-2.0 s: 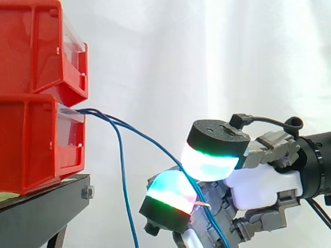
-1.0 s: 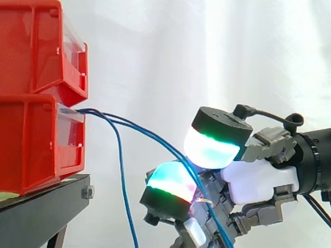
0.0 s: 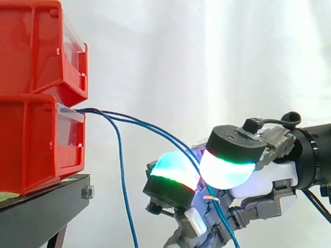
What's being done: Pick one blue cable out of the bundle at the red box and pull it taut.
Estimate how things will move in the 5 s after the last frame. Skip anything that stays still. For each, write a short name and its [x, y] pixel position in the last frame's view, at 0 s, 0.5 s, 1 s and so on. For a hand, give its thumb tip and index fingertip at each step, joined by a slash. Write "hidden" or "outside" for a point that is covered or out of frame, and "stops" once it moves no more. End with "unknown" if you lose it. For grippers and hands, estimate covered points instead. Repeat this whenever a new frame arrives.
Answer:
blue cable: [179, 144] [197, 141] [196, 143] [192, 143] [186, 145] [187, 145] [188, 148] [191, 145] [204, 135] [203, 146] [203, 157]
blue cable: [178, 147] [195, 143] [192, 145] [176, 152] [127, 171] stops
robot hand with glowing fingertips: [221, 181]/[178, 160] [208, 138]/[184, 144] [211, 146]/[185, 148] [216, 156]/[183, 152] [223, 167]/[183, 158] [209, 147]/[183, 158] [201, 145]/[183, 157] [204, 143]/[185, 152] [213, 131]/[196, 140] [233, 151]/[216, 160] [252, 171]/[235, 179]

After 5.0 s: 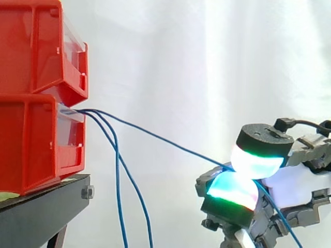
blue cable: [203, 157] [209, 145] [215, 134] [219, 127] stops
robot hand with glowing fingertips: [252, 171]/[235, 179] [250, 155]/[233, 163] [249, 140]/[231, 147] [248, 130]/[229, 137] stops

